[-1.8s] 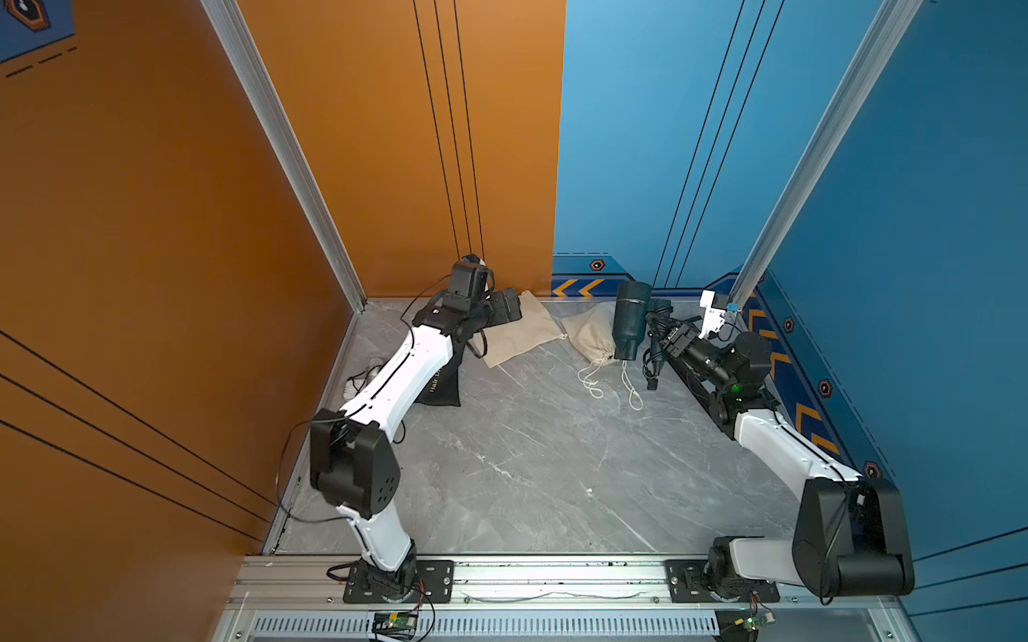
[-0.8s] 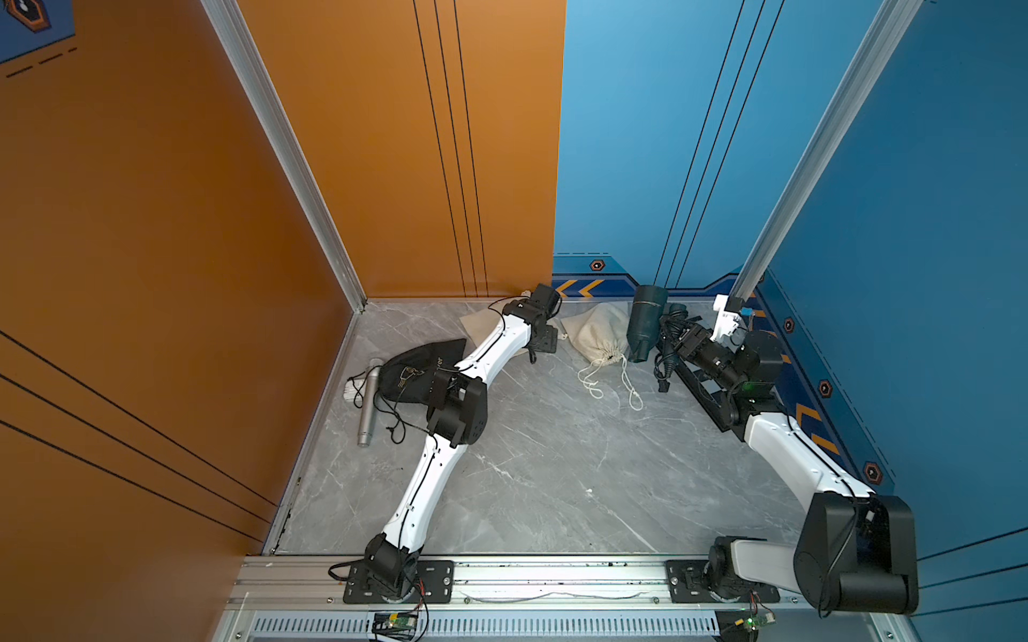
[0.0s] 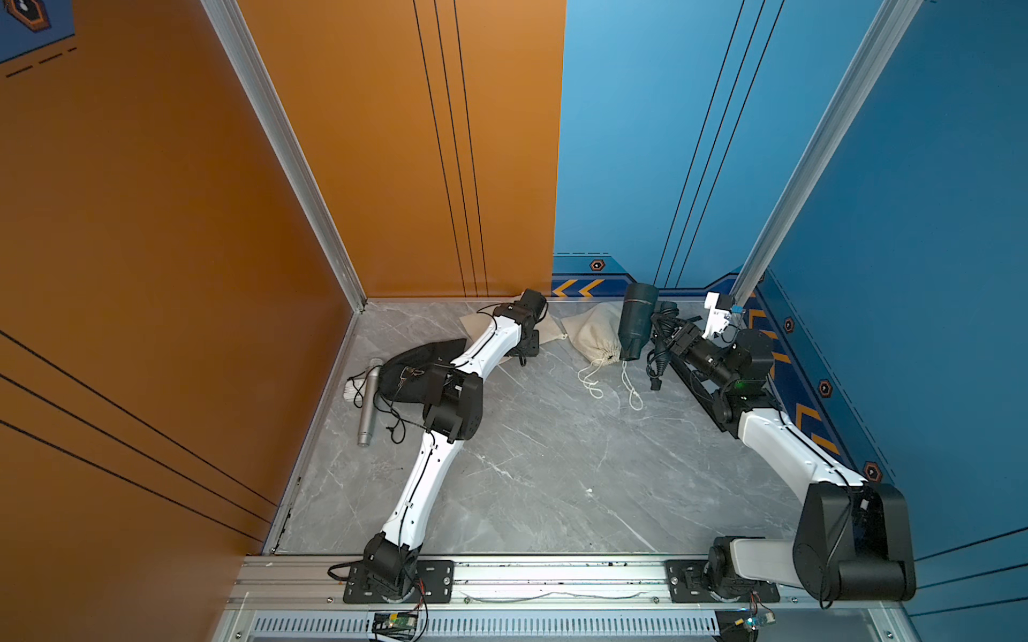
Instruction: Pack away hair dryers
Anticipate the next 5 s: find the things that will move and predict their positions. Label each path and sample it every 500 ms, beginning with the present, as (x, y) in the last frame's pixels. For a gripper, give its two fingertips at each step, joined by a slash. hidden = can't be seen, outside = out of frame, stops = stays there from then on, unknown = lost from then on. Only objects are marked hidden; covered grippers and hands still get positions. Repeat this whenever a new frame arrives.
dark green hair dryer: (642, 323) (642, 323) (646, 323) (652, 324) (660, 332) (668, 340) (671, 341) (671, 341) (671, 342) (670, 343) (646, 368)
beige drawstring bag: (516, 329) (514, 333) (518, 358) (525, 395) (519, 396) stops
robot's left gripper: (511, 350)/(527, 350) (520, 352)/(520, 352) (530, 361)/(531, 361) (521, 416)/(522, 416) (490, 395)/(523, 408) (546, 398)/(570, 407) (550, 395)/(566, 400) (548, 393)/(562, 398) (548, 394)/(565, 399) (553, 395)/(554, 395) (555, 380)/(556, 381)
robot's right gripper: (653, 316)/(659, 320) (652, 316)/(658, 320) (661, 311)/(667, 315) (663, 316)/(669, 321) (665, 327)/(673, 331) (675, 336)/(685, 343) stops

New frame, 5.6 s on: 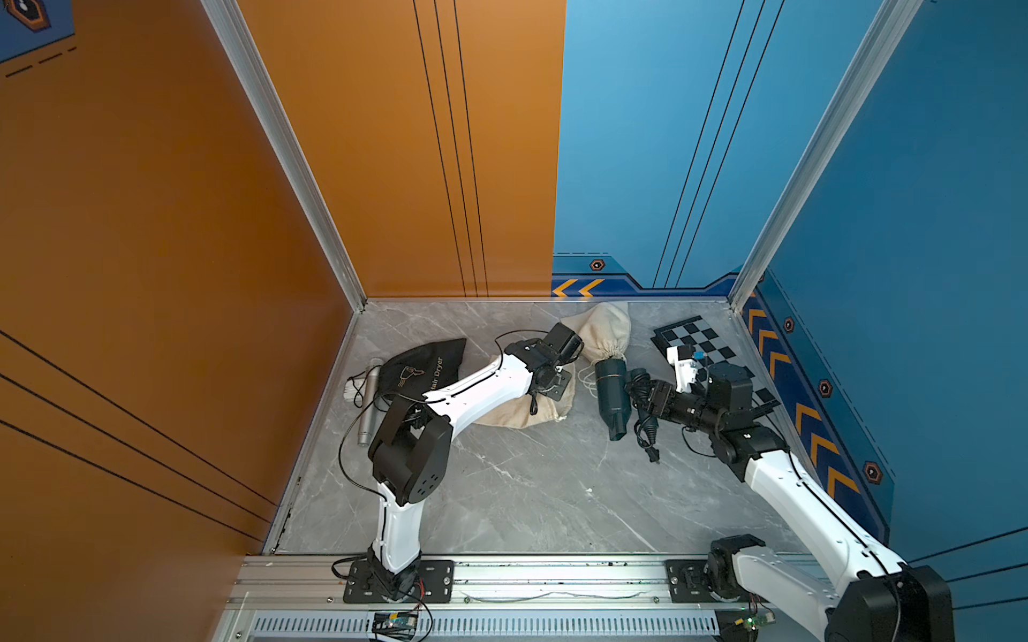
dark green hair dryer: (618, 398) (602, 426) (586, 429) (578, 430) (570, 421) (568, 416) (566, 416) (562, 419) (560, 422) stops
beige drawstring bag: (522, 395) (527, 393) (527, 401) (527, 403) (527, 400) (525, 400) (525, 402) (530, 410) (534, 415) stops
robot's left gripper: (547, 380)/(548, 380) (542, 367)/(543, 368) (548, 396)/(549, 397) (550, 390)/(551, 391) (555, 402)/(556, 403) (556, 412)/(557, 413) (563, 409)/(564, 410) (560, 402)/(561, 403) stops
robot's right gripper: (626, 387)/(635, 390) (604, 424)/(612, 427) (590, 414)/(598, 418) (579, 417)/(587, 421) (571, 397)/(578, 404) (570, 386)/(573, 395) (564, 392)/(571, 400) (554, 402)/(562, 408) (558, 396)/(569, 408) (575, 408)/(588, 420) (572, 435)/(584, 445)

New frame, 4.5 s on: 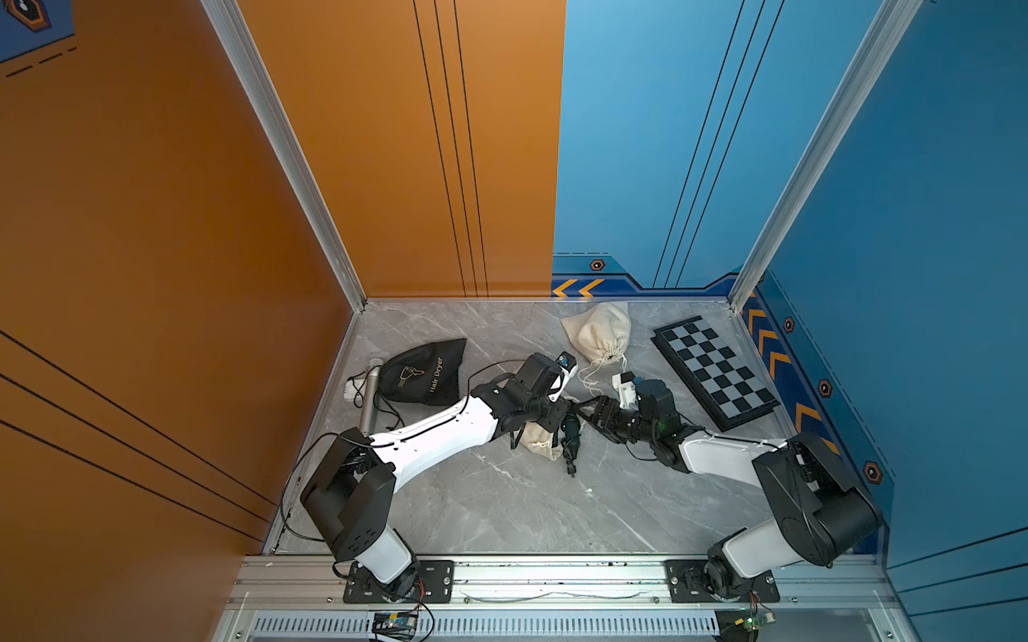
dark green hair dryer: (557, 427) (557, 427) (556, 427) (556, 427) (556, 427) hidden hidden hidden hidden (559, 382) (559, 393)
beige drawstring bag: (535, 419) (535, 419) (535, 418) (535, 417) (536, 418) (538, 423) (542, 422) (541, 417) (536, 412) (537, 389) (544, 387)
robot's left gripper: (559, 402)/(560, 403) (559, 401)/(561, 401) (559, 399)/(560, 400) (559, 398)/(561, 399) (560, 397)/(561, 398) (562, 394)/(563, 394) (567, 401)/(568, 402) (570, 403)/(571, 404) (559, 386)/(560, 386) (545, 351)/(546, 351) (570, 384)/(571, 385)
robot's right gripper: (575, 408)/(588, 420) (572, 435)/(584, 445) (569, 441)/(580, 451) (563, 433)/(569, 443) (565, 430)/(569, 438) (558, 424)/(565, 431) (563, 412)/(569, 420) (558, 410)/(565, 417) (563, 396)/(578, 406) (591, 387)/(609, 394) (603, 393)/(621, 404)

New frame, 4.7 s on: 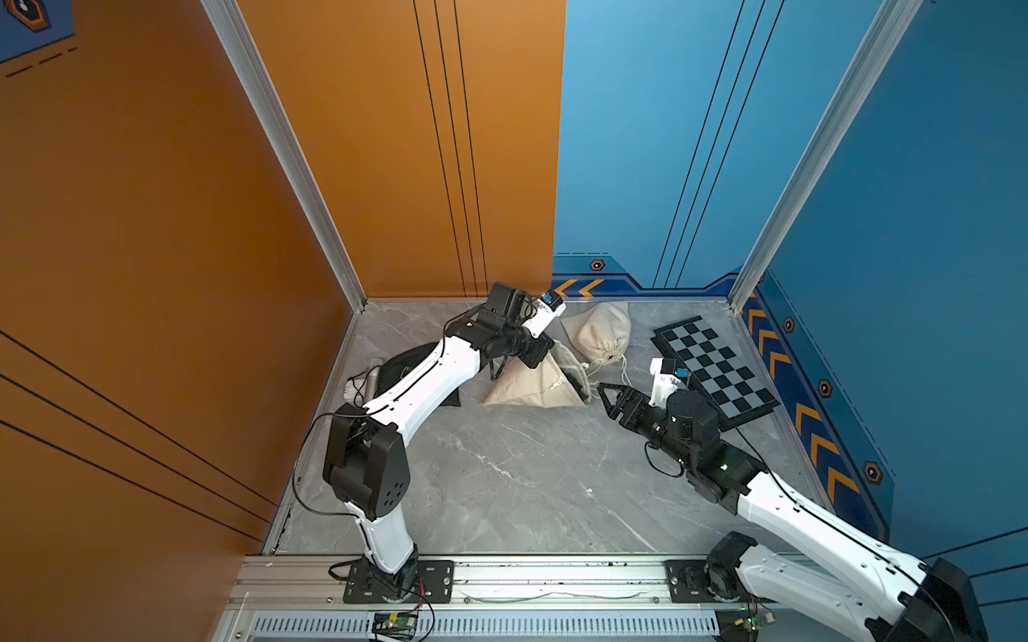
dark green hair dryer: (559, 382) (559, 401) (560, 416) (562, 419) (562, 419) (562, 419) (562, 419) (562, 419) (562, 419) (562, 419) (561, 409)
beige drawstring bag: (538, 379) (548, 392) stops
robot's left gripper: (553, 344)/(554, 345) (552, 405)/(553, 406) (510, 384)/(544, 398) (512, 457)/(537, 437) (523, 463)/(529, 439) (529, 453)/(531, 441) (531, 445)/(531, 444) (528, 445)/(528, 444) (525, 444)/(526, 443) (526, 444)/(526, 443) (514, 421)/(514, 420)
robot's right gripper: (599, 386)/(617, 395) (607, 394)/(624, 405) (617, 405)/(632, 420) (630, 405)/(640, 424) (626, 408)/(635, 427) (623, 406)/(631, 425) (620, 411)/(628, 429) (611, 420)/(617, 437) (609, 413)/(612, 426) (608, 416)/(610, 422) (620, 400)/(620, 401)

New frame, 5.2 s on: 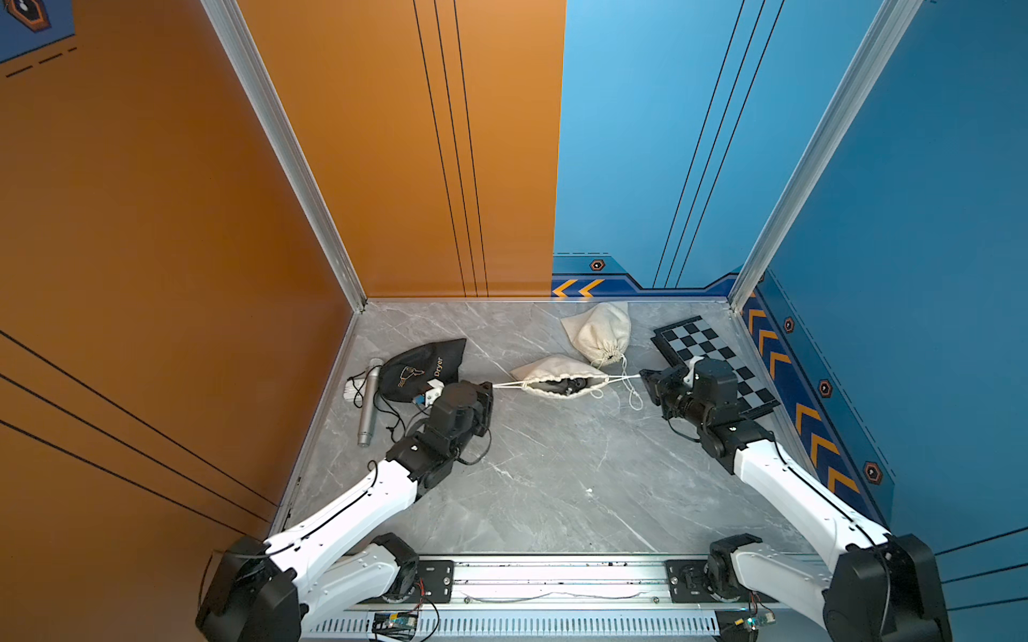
beige drawstring bag: (557, 377) (554, 395) (540, 400) (540, 379) (524, 311) (514, 316) (506, 333) stops
robot's left gripper: (489, 385)/(489, 384) (433, 374)/(434, 373) (404, 376)/(404, 375) (405, 350)/(405, 348) (414, 272)/(414, 270) (439, 295)/(439, 293) (448, 339)/(448, 336) (433, 373)/(448, 342) (391, 354)/(430, 336) (393, 387)/(436, 380) (379, 401)/(418, 389)
robot's right gripper: (642, 373)/(643, 374) (667, 358)/(667, 359) (672, 348)/(672, 349) (667, 315)/(667, 316) (620, 222)/(620, 223) (592, 254)/(592, 255) (599, 309)/(601, 312) (611, 323)/(622, 331) (642, 329)/(674, 331) (674, 371)/(717, 376) (674, 382)/(715, 387)

